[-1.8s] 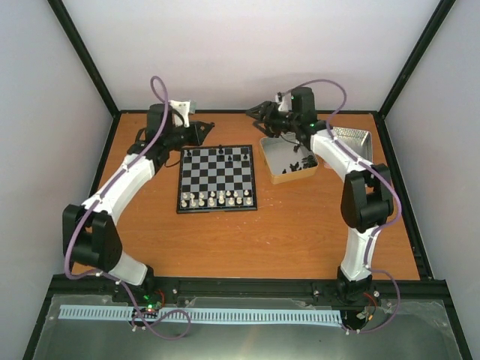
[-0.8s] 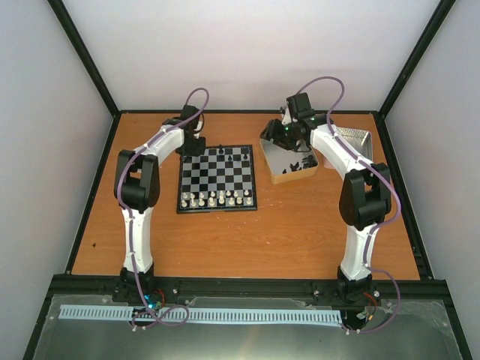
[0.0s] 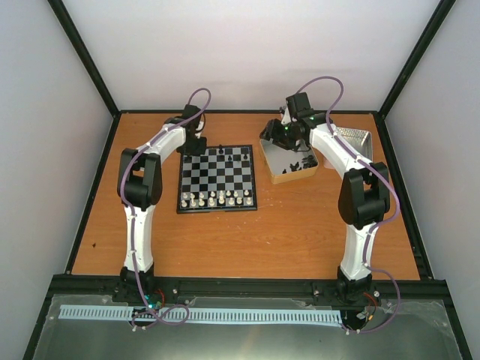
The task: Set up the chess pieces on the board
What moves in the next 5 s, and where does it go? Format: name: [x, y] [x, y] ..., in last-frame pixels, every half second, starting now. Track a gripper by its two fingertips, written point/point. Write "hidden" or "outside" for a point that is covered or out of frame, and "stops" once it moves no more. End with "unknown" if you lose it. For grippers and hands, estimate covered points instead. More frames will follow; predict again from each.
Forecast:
yellow metal tin: [289, 158] [289, 158] [294, 172] [296, 180] stops
black pawn: [293, 167] [293, 167] hidden [293, 187] [293, 187] [293, 187] [293, 185] [286, 175] [271, 151] [264, 139] [262, 136]
black chess piece: [307, 160] [307, 160] hidden hidden [314, 179] stops
robot's left gripper: [194, 153]/[197, 153] [192, 143]/[199, 143] [188, 136]/[199, 136] [191, 135]/[202, 135] [188, 136]/[200, 136] [190, 137]/[202, 137] [191, 136]/[203, 136] [207, 139]/[218, 140] [246, 148]/[253, 150] [254, 140]/[260, 141] [259, 141]/[263, 141]
robot's right gripper: [261, 136]/[273, 142] [267, 143]/[279, 147] [286, 184]/[300, 184] [284, 194]/[300, 195] [291, 170]/[306, 172] [289, 182]/[299, 182] [295, 184]/[298, 184] [286, 170]/[288, 171] [272, 141]/[274, 142] [266, 131]/[267, 133] [264, 129]/[265, 131]

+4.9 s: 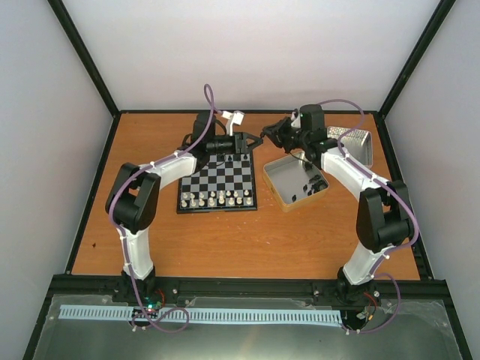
black pawn: [262, 136] [260, 137] hidden hidden hidden hidden hidden hidden [257, 172] stops
robot's left gripper: [259, 141]/[263, 142] [260, 141]/[260, 141] [230, 155]/[231, 155] [185, 172]/[186, 172] [185, 162]/[186, 162] [187, 165]/[188, 164] [186, 165]/[188, 165] [186, 164]/[188, 164] [186, 163]/[188, 162] [184, 162]/[189, 161] [174, 147]/[184, 145]
robot's right gripper: [264, 129]/[265, 131] [264, 131]/[265, 133] [275, 132]/[278, 133] [280, 136]/[282, 137] [282, 137]/[284, 138] [282, 137]/[285, 138] [282, 137]/[285, 138] [282, 137]/[285, 138] [282, 137]/[285, 138] [282, 137]/[284, 138] [250, 152]/[255, 152]

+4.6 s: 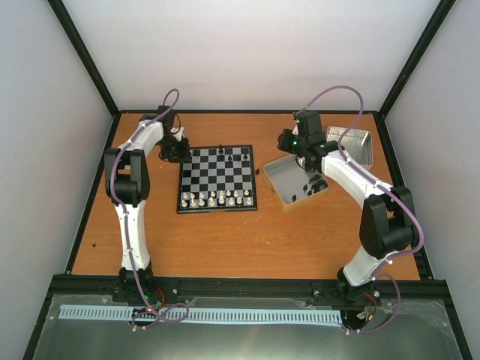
black pawn: [257, 172] [257, 172] [257, 172] [257, 172] [257, 172] [254, 169] [234, 153] [220, 143] [221, 146] [221, 147] hidden
robot's left gripper: [183, 161]/[189, 160] [175, 152]/[185, 149] [178, 161]/[188, 158] [179, 160]/[188, 157] [179, 159]/[188, 157] [180, 159]/[189, 156] [195, 145]/[203, 141] [216, 144]/[219, 138] [221, 146]/[221, 144] [220, 144]/[220, 144] [204, 152]/[205, 152]
robot's right gripper: [279, 138]/[283, 139] [251, 157]/[255, 157] [255, 165]/[260, 165] [255, 171]/[261, 170] [256, 173]/[261, 173] [256, 172]/[260, 171] [239, 153]/[242, 152] [219, 146]/[221, 145] [220, 150]/[221, 148] [217, 151]/[224, 146] [240, 154]/[251, 152]

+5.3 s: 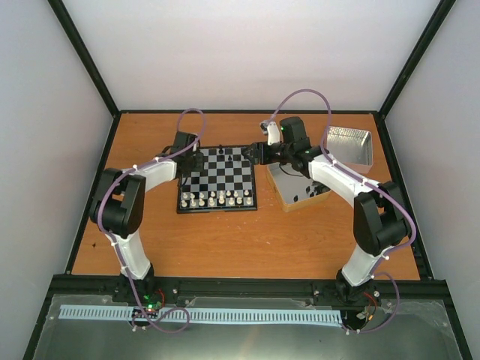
robot's left gripper: [196, 161]/[197, 161] [192, 156]/[193, 156] [194, 155]/[195, 155] [190, 153]/[198, 152] [196, 138]/[206, 138] [199, 142]/[208, 142] [198, 142]/[208, 142] [183, 153]/[193, 150] [170, 174]/[179, 168] [173, 180]/[182, 174] [173, 181]/[182, 175]
robot's right gripper: [242, 153]/[254, 151] [243, 150]/[254, 148] [242, 149]/[254, 148] [244, 147]/[256, 146] [293, 168]/[306, 170] [303, 186]/[314, 188] [306, 184]/[308, 185] [272, 151]/[274, 151] [222, 150]/[224, 150] [219, 156]/[220, 155] [218, 159]/[221, 158]

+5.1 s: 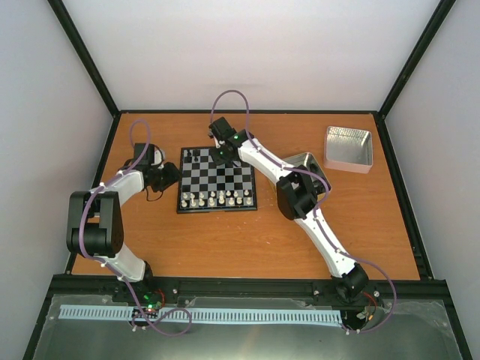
black chess piece: [317, 182] [317, 182] [317, 182] [317, 182] hidden hidden hidden hidden [302, 167] [302, 167] hidden
robot's left gripper: [174, 181]/[182, 175] [174, 181]/[183, 175] [174, 179]/[183, 173] [173, 173]/[183, 168] [174, 171]/[183, 166] [174, 171]/[183, 166] [185, 154]/[193, 150] [212, 145]/[216, 140] [216, 148]/[218, 143] [219, 151]/[219, 149] [218, 144]/[219, 142]
robot's right gripper: [218, 158]/[221, 157] [215, 156]/[221, 154] [251, 138]/[259, 137] [304, 175]/[314, 177] [311, 181]/[320, 184] [316, 181]/[317, 181] [281, 161]/[282, 161] [221, 144]/[221, 144] [219, 154]/[219, 153] [218, 156]/[219, 155] [224, 154]/[231, 153]

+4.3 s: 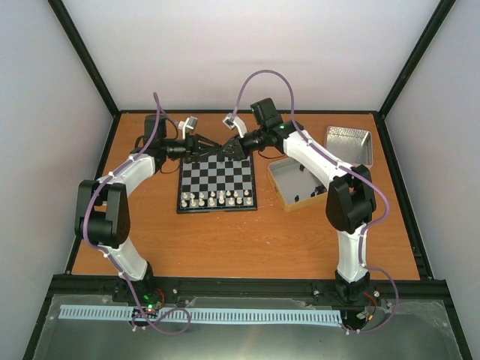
chessboard: [217, 178] [217, 178] [217, 178] [217, 178] [217, 178] [217, 178] [217, 178] [217, 179] [219, 183] [223, 190] [228, 198]
black chess piece: hidden hidden [197, 152] [197, 152] [197, 152] [197, 152] [197, 152] [197, 153] [196, 157] [197, 164] [201, 171]
black pawn: [196, 158] [196, 158] [196, 158] [196, 158] [196, 158] [196, 158] [196, 158] [196, 159] [196, 163] [198, 171] [201, 178]
robot's left gripper: [218, 151]/[219, 147] [219, 149]/[220, 147] [216, 135]/[216, 132] [215, 134]/[214, 130] [205, 139]/[208, 125] [170, 133]/[181, 126] [177, 138]/[184, 134] [188, 145]/[194, 142] [201, 150]/[205, 149] [214, 155]/[218, 154] [223, 161]/[227, 161]
robot's right gripper: [218, 154]/[219, 153] [219, 158]/[226, 154] [218, 134]/[225, 137] [216, 135]/[217, 135] [221, 135]/[222, 136] [239, 145]/[240, 145] [240, 141]/[242, 141] [240, 142]/[241, 142] [239, 146]/[241, 146] [243, 156]/[245, 156] [243, 159]/[245, 159]

